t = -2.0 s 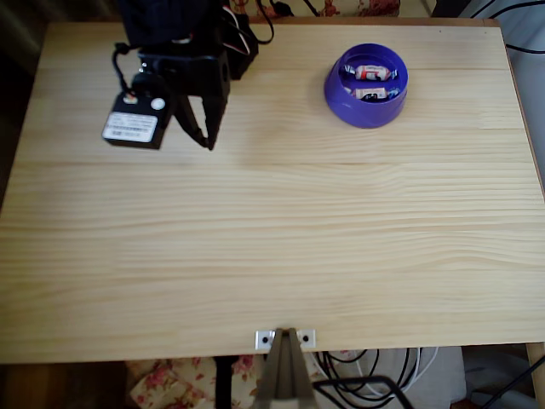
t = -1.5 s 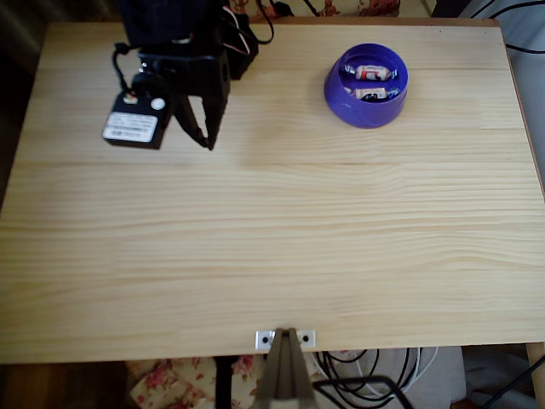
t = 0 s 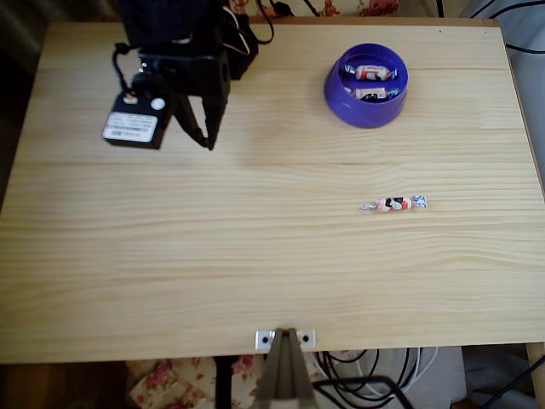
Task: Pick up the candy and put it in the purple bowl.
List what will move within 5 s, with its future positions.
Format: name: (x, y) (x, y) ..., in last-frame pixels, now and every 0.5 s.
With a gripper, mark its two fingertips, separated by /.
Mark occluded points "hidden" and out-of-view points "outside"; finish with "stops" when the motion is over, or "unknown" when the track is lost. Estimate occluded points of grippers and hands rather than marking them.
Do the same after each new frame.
gripper: (211, 151)/(211, 151) (211, 151)/(211, 151) (212, 150)/(212, 150) (216, 158)/(207, 157) (182, 117)/(155, 115) (211, 71)/(175, 74) (275, 52)/(235, 64) (335, 34)/(298, 56) (380, 98)/(350, 113) (393, 95)/(373, 109) (357, 138)/(324, 191)

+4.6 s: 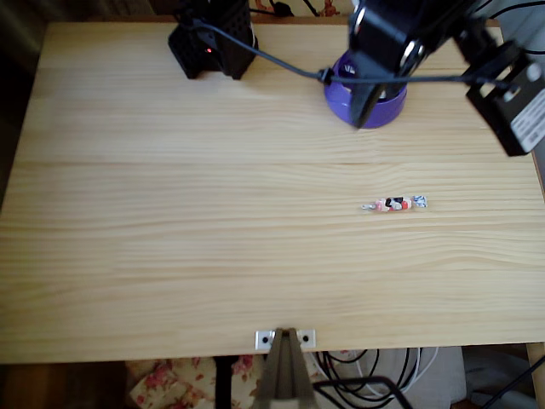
pink wrapped candy: (394, 204) (394, 204) (394, 204) (394, 204) (394, 204) (394, 204) (394, 203) (392, 199) (387, 196) (381, 157) (375, 109)
gripper: (382, 101)/(349, 128) (365, 147)/(339, 200) (387, 166)/(386, 216) (402, 186)/(402, 226) (406, 193)/(406, 221) (409, 192)/(407, 224) (402, 194)/(399, 229) (403, 196)/(402, 205) (401, 197)/(399, 205) (391, 191)/(387, 200) (388, 128)/(381, 137)

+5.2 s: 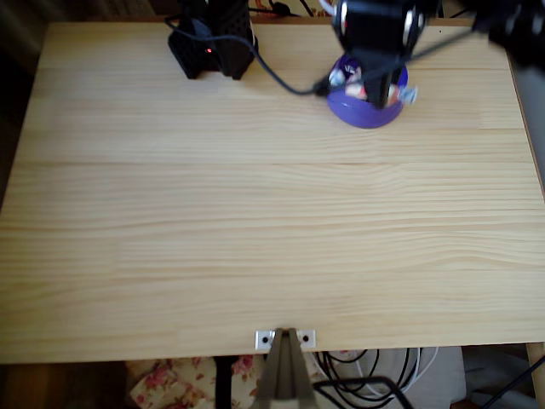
pink wrapped candy: (373, 89) (378, 57) (383, 25) (385, 17) (381, 44) (377, 67) (374, 73) (371, 79) (369, 84) stops
gripper: (387, 87)/(381, 97) (384, 30)/(378, 40) (399, 6)/(396, 16) (404, 19)/(401, 29) (416, 23)/(413, 33) (396, 34)/(390, 53) (389, 29)/(389, 30) (322, 94)/(322, 94) (262, 147)/(262, 147) (218, 168)/(218, 168) (191, 170)/(191, 170)

